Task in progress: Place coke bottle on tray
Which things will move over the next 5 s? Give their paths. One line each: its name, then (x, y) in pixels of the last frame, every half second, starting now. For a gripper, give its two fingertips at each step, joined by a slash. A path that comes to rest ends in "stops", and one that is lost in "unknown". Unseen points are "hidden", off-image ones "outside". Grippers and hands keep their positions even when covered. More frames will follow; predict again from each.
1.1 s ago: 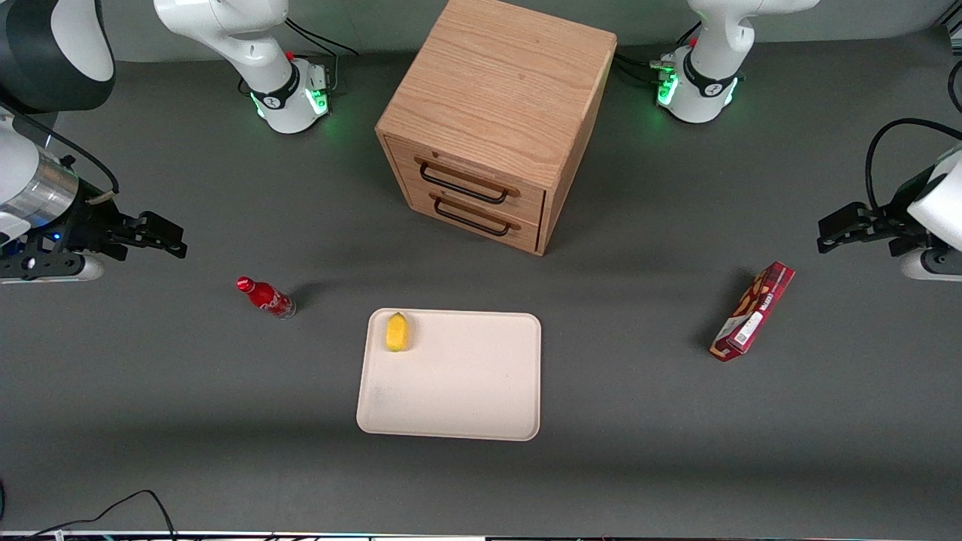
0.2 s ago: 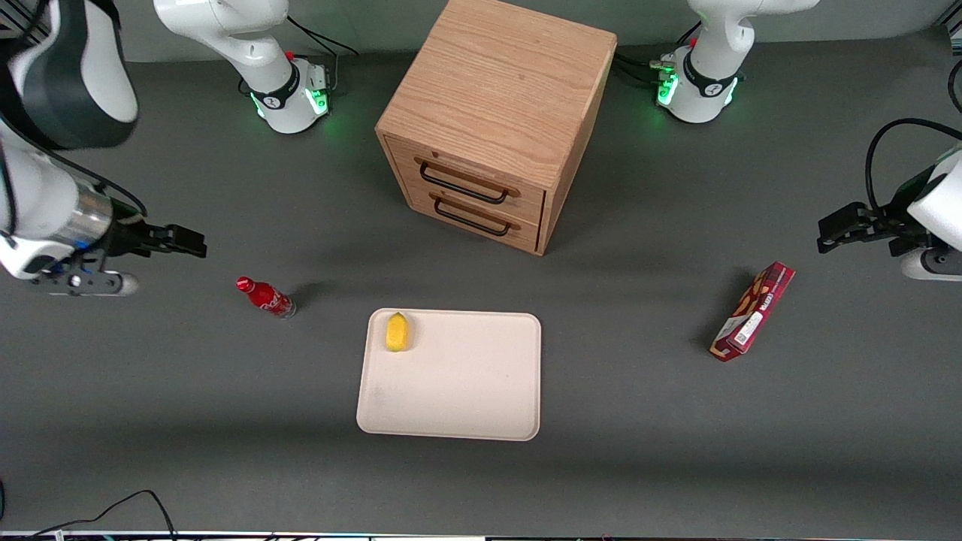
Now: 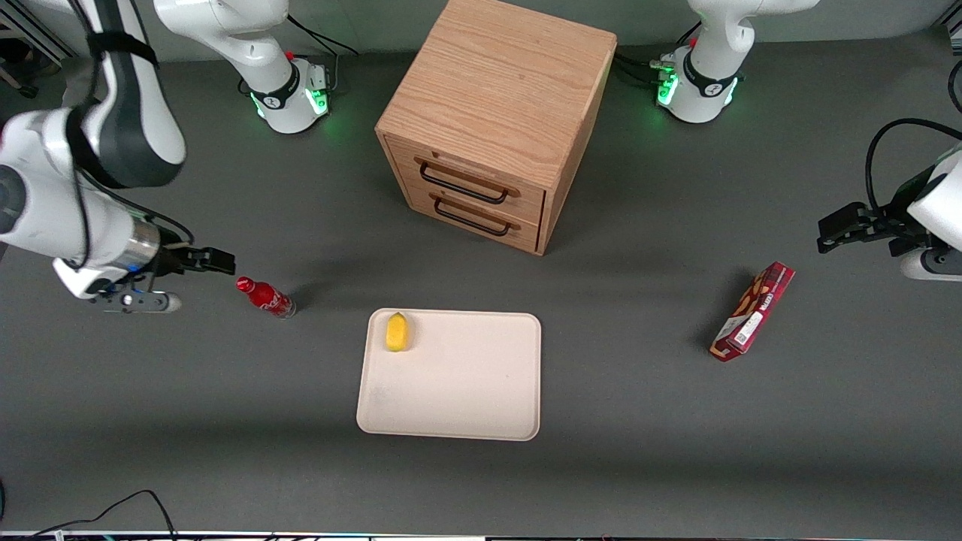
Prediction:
red coke bottle: (268, 298) (268, 298) (268, 298) (262, 296) (198, 247) (210, 264) (286, 318) (361, 372) (386, 396) stops
gripper: (186, 270)/(232, 270) (222, 285)/(263, 285) (237, 285)/(261, 285) (236, 282)/(250, 282) (153, 220)/(172, 220) (173, 246)/(191, 247) (314, 330)/(329, 335) (363, 366)/(377, 370) (365, 380)/(381, 385) (329, 350)/(374, 365) (232, 262)/(282, 270)

